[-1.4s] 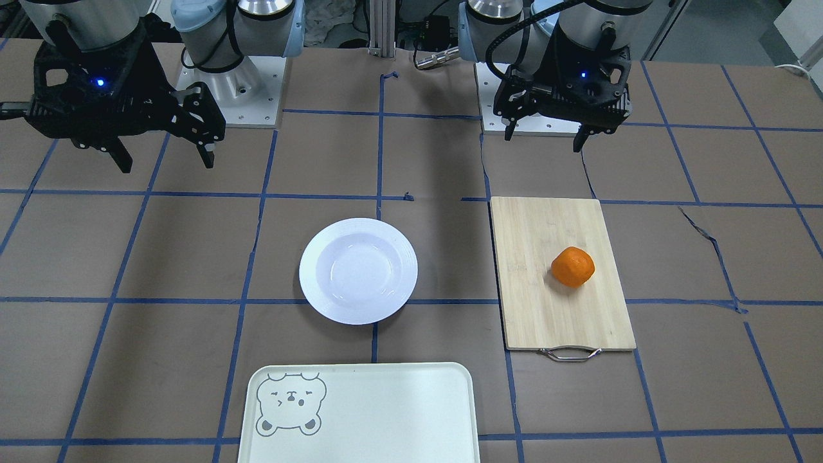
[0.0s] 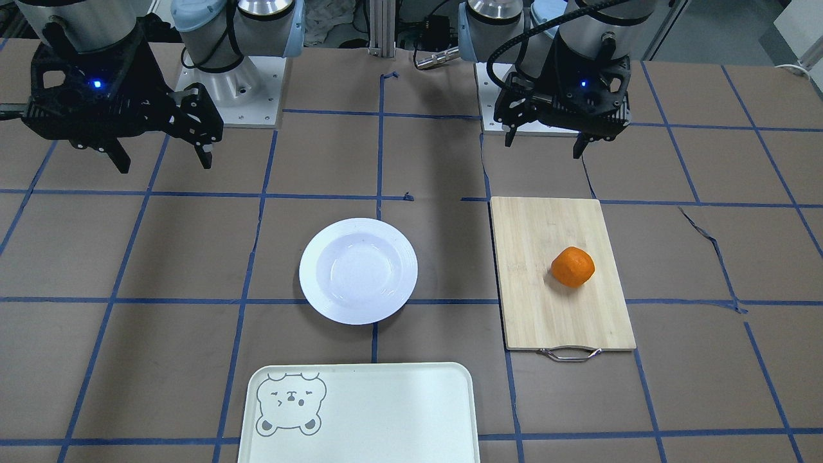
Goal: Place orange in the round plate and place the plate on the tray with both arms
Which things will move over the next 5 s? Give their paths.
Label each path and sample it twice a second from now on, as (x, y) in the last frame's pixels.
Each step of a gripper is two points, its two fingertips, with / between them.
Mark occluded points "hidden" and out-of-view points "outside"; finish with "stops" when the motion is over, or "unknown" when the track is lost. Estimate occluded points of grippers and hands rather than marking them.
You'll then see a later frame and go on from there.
orange: (572, 268) (572, 268) (572, 268) (572, 267) (571, 267) (570, 266) (530, 263) (485, 264) (438, 266) (390, 269) (369, 267)
robot's left gripper: (573, 150)/(511, 140) (577, 167)/(514, 156) (577, 217)/(522, 203) (591, 262)/(546, 237) (592, 279)/(552, 253) (583, 278)/(552, 257) (561, 271)/(527, 260) (462, 246)/(427, 245) (392, 250)/(358, 252) (396, 262)/(349, 265) (442, 232)/(387, 235)
robot's right gripper: (206, 165)/(131, 169) (206, 164)/(130, 168) (206, 164)/(131, 168) (206, 164)/(131, 168) (207, 165)/(131, 169) (206, 165)/(131, 168) (205, 165)/(130, 169) (205, 165)/(129, 168) (205, 165)/(129, 168) (205, 167)/(130, 171) (216, 191)/(147, 198)

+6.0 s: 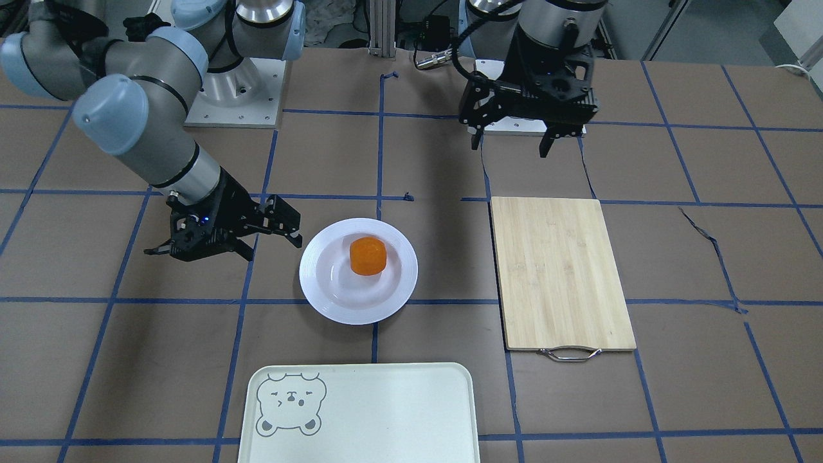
orange: (368, 256) (368, 256) (368, 256) (368, 256) (368, 256) (365, 257) (361, 265) (360, 304) (358, 343) (363, 386) (370, 430)
round white plate: (359, 270) (359, 270) (359, 270) (359, 270) (359, 270) (356, 273) (353, 282) (349, 324) (345, 365) (344, 399) (345, 430)
robot's left gripper: (545, 152)/(483, 146) (570, 154)/(507, 150) stops
robot's right gripper: (306, 248)/(263, 261) (330, 262)/(294, 275) (335, 261)/(301, 273) (337, 262)/(308, 271) (338, 264)/(316, 270) (327, 269)/(320, 271) (320, 279)/(317, 280) (319, 290)/(316, 290) (312, 336)/(309, 336) (304, 421)/(301, 420) (306, 433)/(300, 432)

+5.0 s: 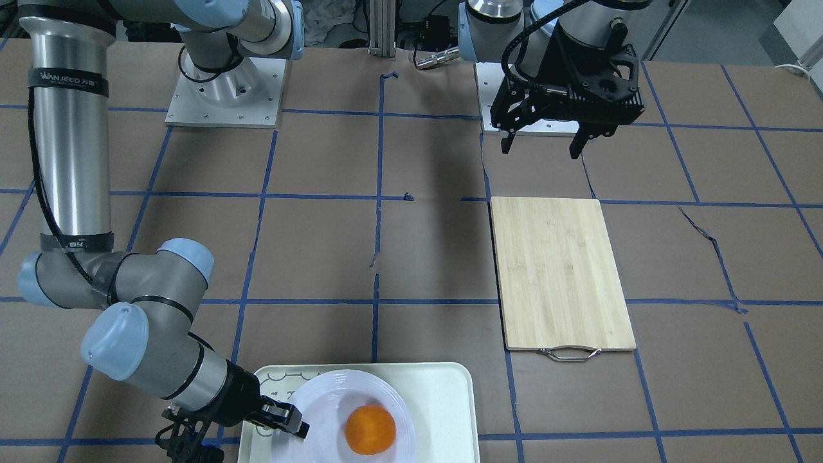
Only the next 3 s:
orange: (370, 430) (364, 433) (358, 437) (355, 440) stops
robot's right gripper: (306, 433)/(300, 432) (297, 438)/(272, 434) (244, 402)/(209, 399) (202, 302)/(158, 299) (200, 236)/(145, 236) (214, 223)/(152, 225) (217, 214)/(145, 216)

